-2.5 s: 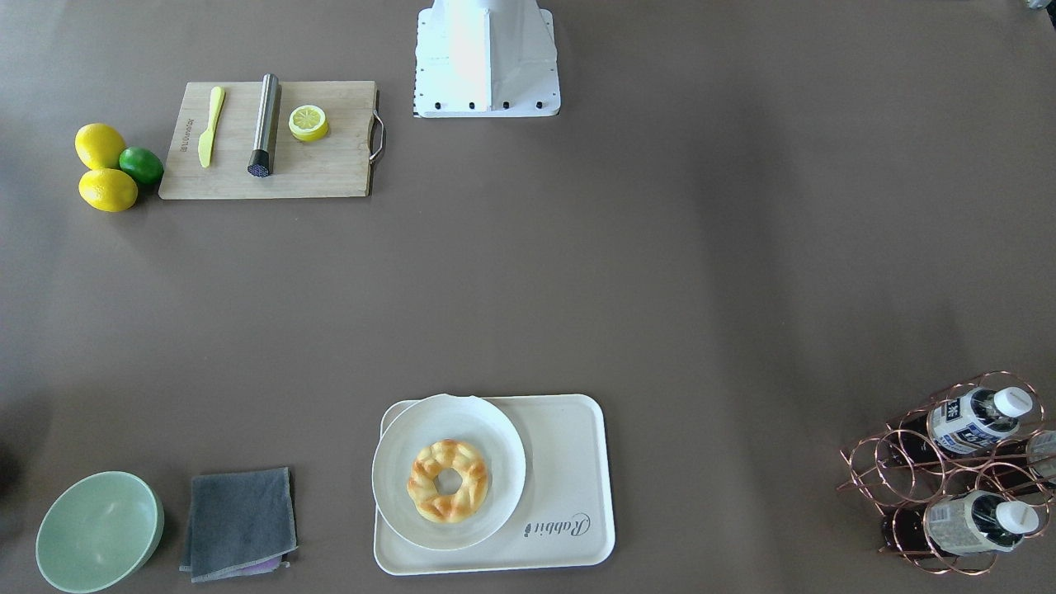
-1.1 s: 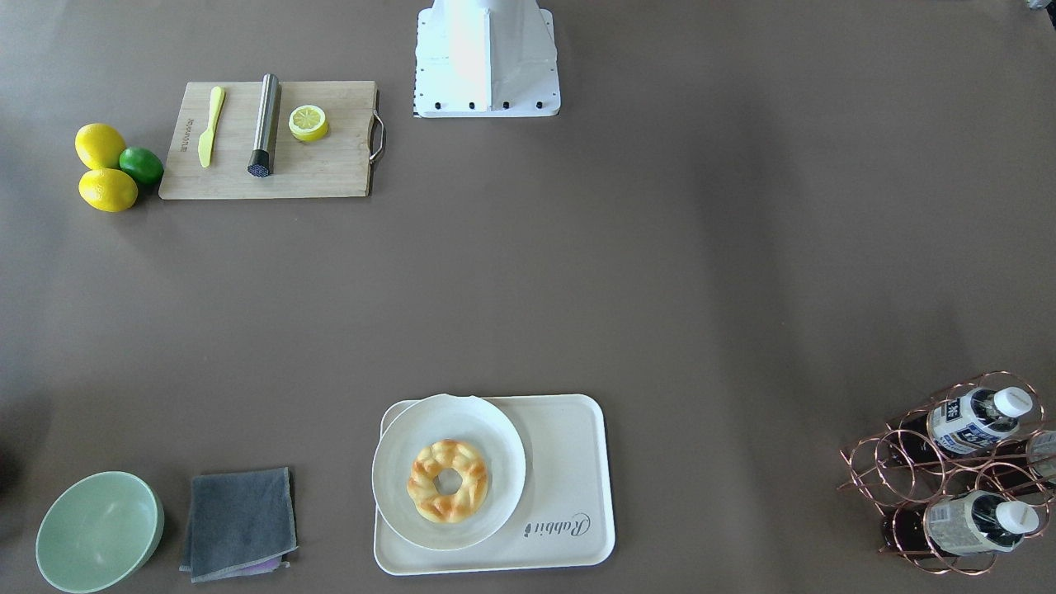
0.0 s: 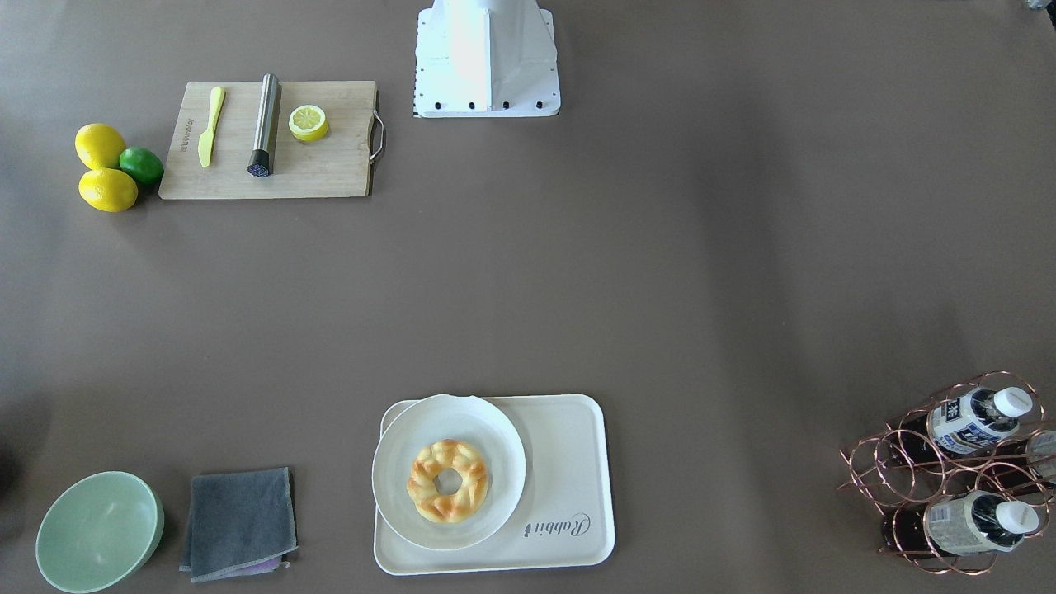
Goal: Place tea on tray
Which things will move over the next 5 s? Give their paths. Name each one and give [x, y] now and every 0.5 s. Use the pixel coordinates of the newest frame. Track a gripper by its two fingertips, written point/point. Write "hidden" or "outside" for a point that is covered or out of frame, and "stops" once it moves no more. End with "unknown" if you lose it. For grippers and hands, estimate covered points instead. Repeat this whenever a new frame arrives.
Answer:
robot's left gripper: outside outside outside outside outside outside outside/[1011, 261] [1039, 331]/[963, 321] [1050, 360]/[969, 353] outside/[977, 374] outside/[982, 394]

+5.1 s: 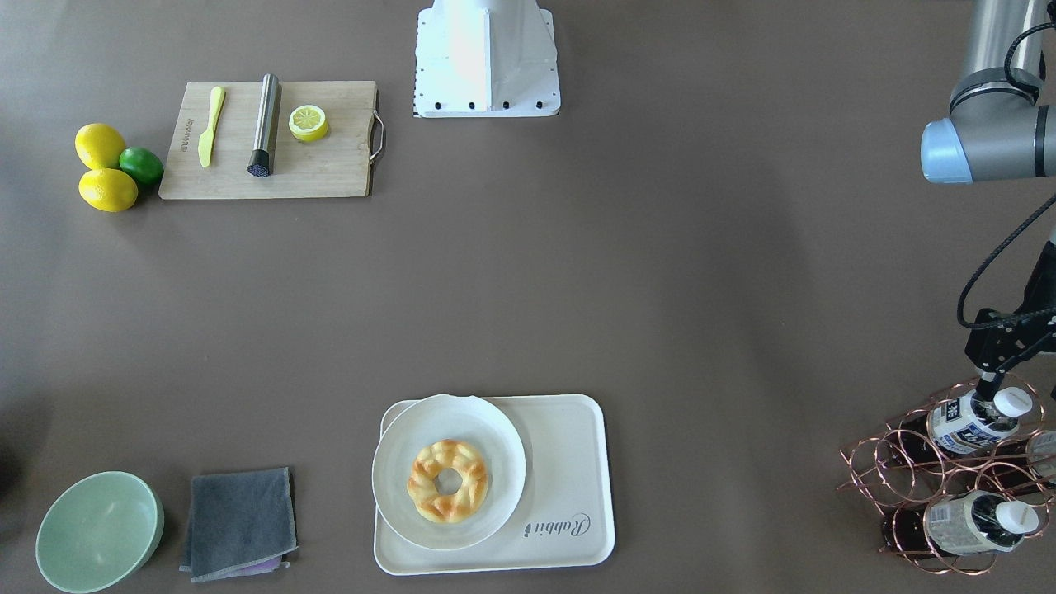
tea bottle with white cap: [957, 426] [957, 426] [957, 426] [959, 428] [965, 428] [974, 423] [986, 404] [998, 385] [963, 367] [811, 353] [668, 333]
robot's left gripper: outside/[983, 395] [1046, 406]/[997, 402] [1044, 406]/[998, 403] [1044, 409]/[999, 405] [1031, 415]/[1002, 413] outside/[1031, 407] outside outside outside [919, 340]/[887, 342] [712, 288]/[682, 291]

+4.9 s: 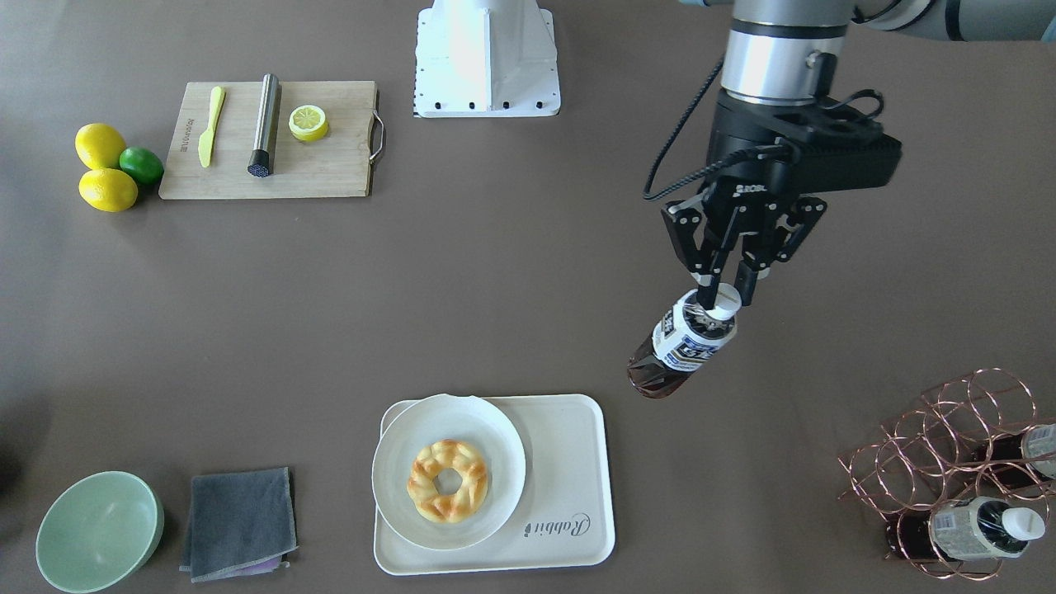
tea bottle with white cap: [683, 342] [585, 289] [516, 252] [491, 239] [485, 237] [479, 235] [475, 236] stops
robot's left gripper: [743, 301]/[712, 304] [584, 226]/[556, 229] [528, 198]/[501, 202] [504, 190]/[479, 193] [492, 185]/[468, 188] [490, 188]/[466, 190] [497, 186]/[453, 189] [508, 176]/[440, 181] [528, 164]/[453, 165] [696, 218]/[615, 226] [920, 212]/[832, 219]
robot's right gripper: outside outside outside outside outside outside outside outside outside outside [26, 337]/outside

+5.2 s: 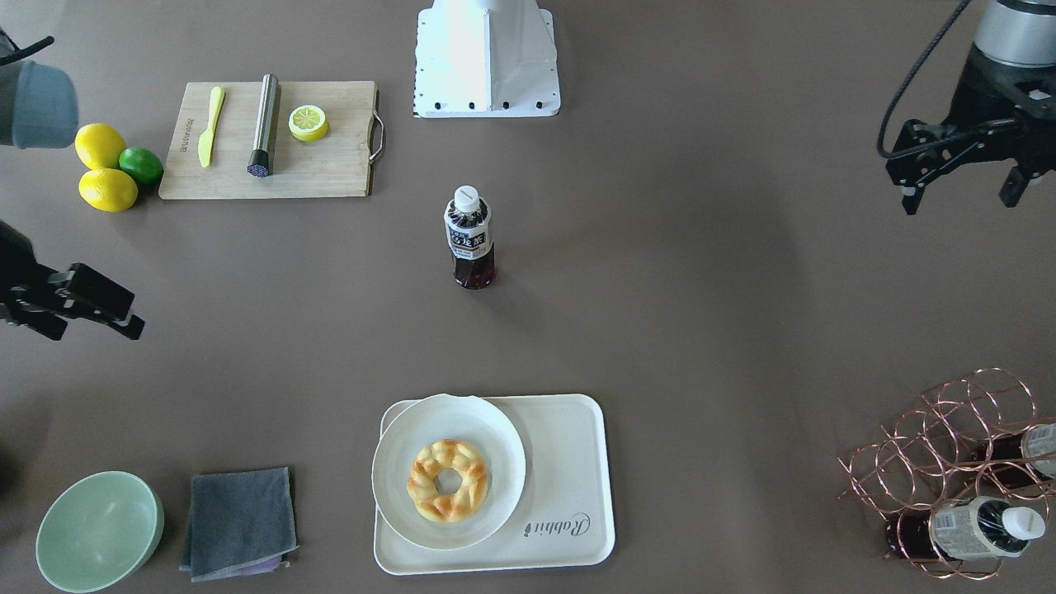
robot's left gripper: [1006, 202]/[914, 208] outside outside outside outside outside stops
robot's right gripper: [123, 334]/[51, 335] [362, 273]/[293, 273] [511, 190]/[442, 186] [522, 183]/[454, 177] [509, 183]/[437, 177] [501, 188]/[429, 185] [500, 194]/[429, 191] [501, 193]/[433, 190] [498, 197]/[431, 194] [482, 202]/[450, 200] [480, 200]/[455, 199]

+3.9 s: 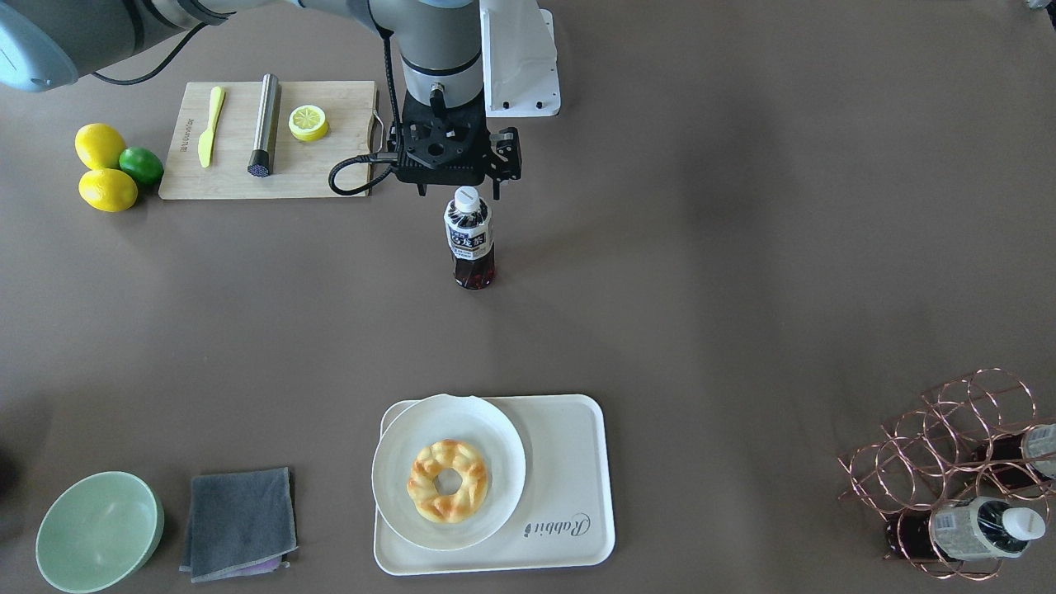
tea bottle with white cap: [470, 239] [469, 239] [469, 239] [466, 252] [464, 268] [503, 334] [542, 400] [552, 422] [558, 439] [564, 456] [564, 458]
robot's right gripper: [498, 197]/[430, 193] [487, 200]/[445, 198] [481, 200]/[453, 199] [476, 204]/[451, 203] [472, 222]/[445, 221] [526, 274]/[495, 272] [566, 368]/[534, 368] [574, 411]/[543, 412] [575, 426]/[546, 428] [584, 430]/[555, 432] [587, 430]/[558, 433]

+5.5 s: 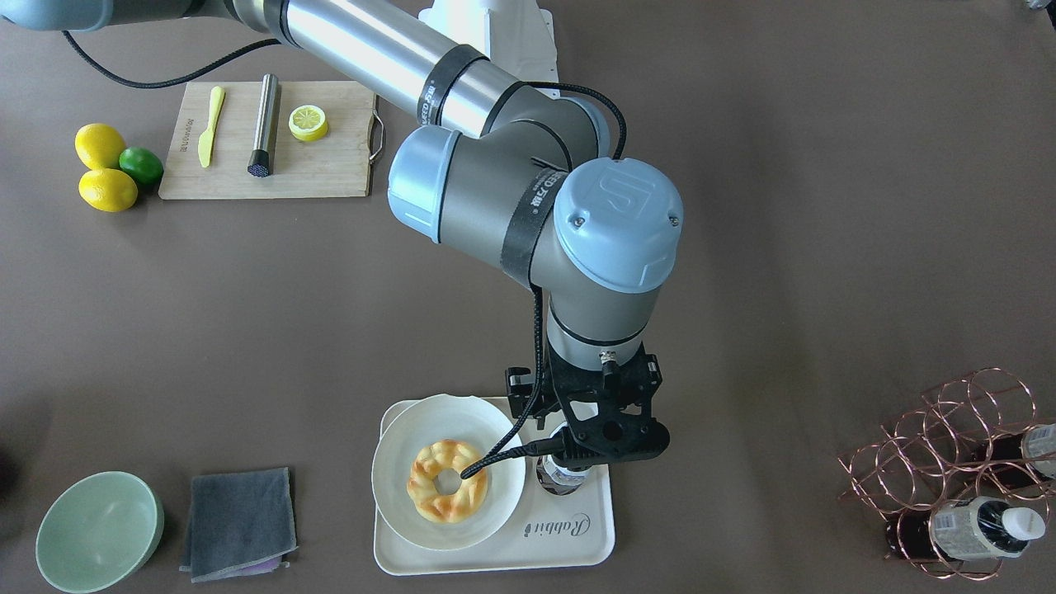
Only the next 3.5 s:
robot's right gripper: [604, 425]/[546, 430] [622, 419]/[539, 427] [642, 389]/[551, 399] [580, 287]/[485, 291] [304, 257]/[202, 262] [1, 234]/outside outside outside

